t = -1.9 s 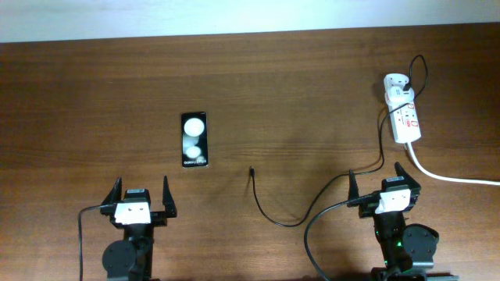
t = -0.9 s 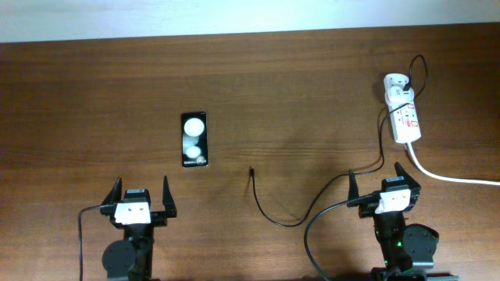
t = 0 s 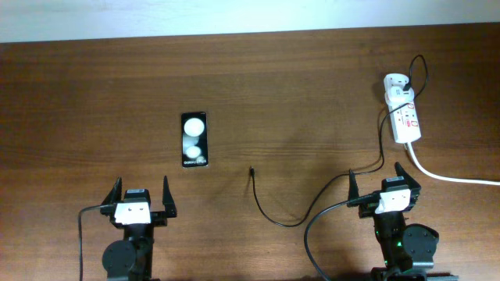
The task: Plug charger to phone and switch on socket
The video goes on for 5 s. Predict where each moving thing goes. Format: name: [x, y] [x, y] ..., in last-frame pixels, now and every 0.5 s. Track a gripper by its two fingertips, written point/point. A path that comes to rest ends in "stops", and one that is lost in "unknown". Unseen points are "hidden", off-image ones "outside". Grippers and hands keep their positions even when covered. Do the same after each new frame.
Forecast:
robot's left gripper: [121, 180]/[164, 178] [112, 177]/[157, 175] [123, 127]/[165, 128] [137, 124]/[177, 122] [166, 107]/[204, 103] [173, 116]/[209, 114] [183, 138]/[217, 137] [178, 139]/[212, 137] stops

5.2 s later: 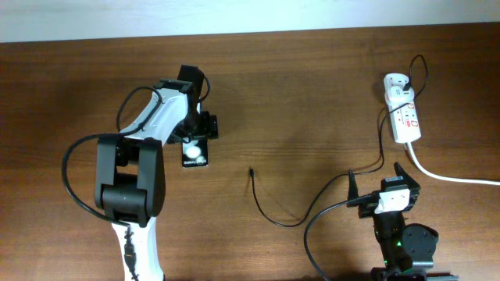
black smartphone: [195, 139] [195, 139] [196, 140] [209, 132] [231, 118] [250, 106] [254, 101] [255, 100] [255, 100] [255, 101] [255, 95]
robot's left gripper: [181, 142]/[211, 138] [182, 142]/[210, 138] [183, 141]/[209, 138] [184, 141]/[208, 138] [183, 130]/[208, 126] [248, 112]/[256, 91] [253, 110]/[256, 80] [253, 110]/[256, 80] [253, 110]/[256, 80] [253, 110]/[256, 80] [251, 105]/[256, 79]

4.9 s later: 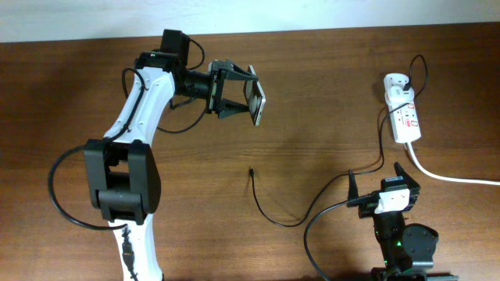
black smartphone: [255, 96] [255, 91] [255, 86] [255, 82] [264, 77] [299, 82] [316, 86] [320, 89] [320, 88] [348, 85] [328, 84]
robot's left gripper: [251, 106]/[256, 79] [251, 100]/[257, 75] [252, 95]/[257, 72] [250, 95]/[257, 72] [262, 86]/[270, 63] [294, 94]/[305, 71] [308, 99]/[320, 76] [311, 102]/[324, 78] [312, 102]/[324, 78] [286, 91]/[299, 58] [278, 81]/[294, 52]
robot's right gripper: [351, 171]/[394, 164] [351, 171]/[394, 164] [347, 170]/[389, 161] [319, 117]/[347, 102] [294, 114]/[321, 102] [296, 106]/[327, 100] [303, 101]/[333, 101] [303, 103]/[324, 103] [316, 102]/[319, 102] [345, 98]/[346, 98] [324, 92]/[324, 92]

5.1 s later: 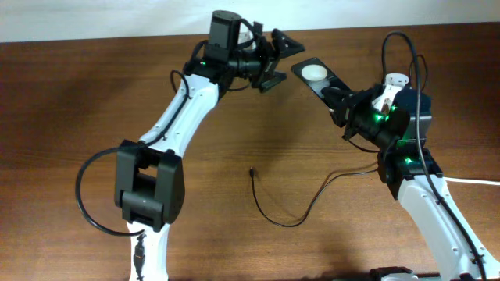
black smartphone: [325, 84] [320, 76] [314, 78] [314, 79] [315, 79] [314, 79] [300, 79] [235, 81] [210, 79] [173, 73] [173, 73]
robot's left gripper: [285, 75]/[301, 48] [298, 78]/[310, 43] [299, 73]/[310, 39] [300, 64]/[309, 39] [306, 62]/[312, 46] [308, 55]/[309, 53] [289, 46]/[289, 45] [229, 49]/[229, 48] [217, 46]/[217, 45] [174, 37]/[174, 37] [174, 37]/[174, 37]
robot's right gripper: [324, 92]/[324, 92] [318, 84]/[318, 84] [312, 86]/[312, 86] [313, 85]/[313, 86] [313, 87]/[313, 87] [313, 86]/[313, 86] [316, 72]/[310, 99] [290, 112]/[302, 122] [272, 180]/[305, 172] [241, 181]/[271, 174] [236, 178]/[260, 173]

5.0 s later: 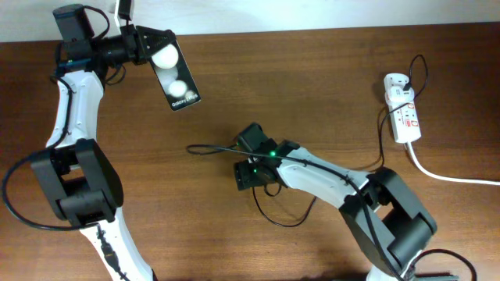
black smartphone: [173, 73] [173, 73] [172, 73] [176, 71] [198, 60] [208, 55] stops
black charger cable: [341, 175] [341, 175] [342, 174] [341, 169] [333, 151] [329, 141] [327, 136] stops
robot's left gripper: [174, 37]/[174, 37] [174, 37]/[174, 37] [174, 37]/[174, 37] [172, 39]/[172, 39] [202, 35]/[202, 34] [205, 21]/[205, 20] [209, 22]/[209, 21] stops
robot's right gripper: [238, 179]/[262, 174] [252, 176]/[258, 175] [252, 176]/[255, 175] [245, 148]/[245, 148] [231, 125]/[231, 125] [228, 100]/[228, 100] [228, 97]/[228, 97] stops

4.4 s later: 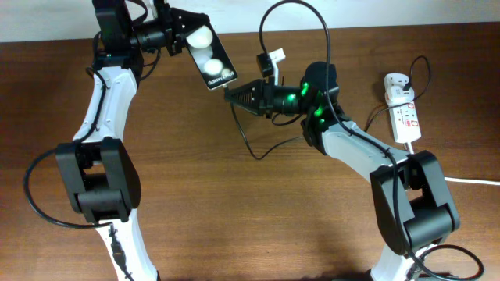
black smartphone: [209, 53] [210, 55] [211, 57] [206, 65] [192, 73] [208, 81] [212, 81] [229, 100] [243, 114] [251, 127] [255, 134]
black charger cable: [326, 135] [325, 135] [325, 135] [320, 136] [311, 137] [318, 143] [323, 162] [327, 167] [328, 165] [332, 165] [336, 167]
robot's left gripper: [209, 21]/[209, 20] [210, 23]/[210, 22] [215, 23]/[215, 22] [211, 29]/[211, 28] [201, 36]/[201, 36] [219, 46]/[219, 46] [222, 46]/[222, 46] [237, 70]/[238, 69] [260, 92]/[261, 91] [261, 100]/[262, 100] [269, 117]/[272, 115]
robot's right gripper: [227, 95]/[227, 95] [225, 97]/[225, 97] [225, 96]/[225, 97] [227, 76]/[230, 92] [262, 100]/[278, 118] [278, 117]/[306, 127] [293, 153]/[323, 164] [294, 159]/[325, 170] [293, 155]/[324, 167] [295, 126]/[324, 137] [269, 91]/[290, 100]

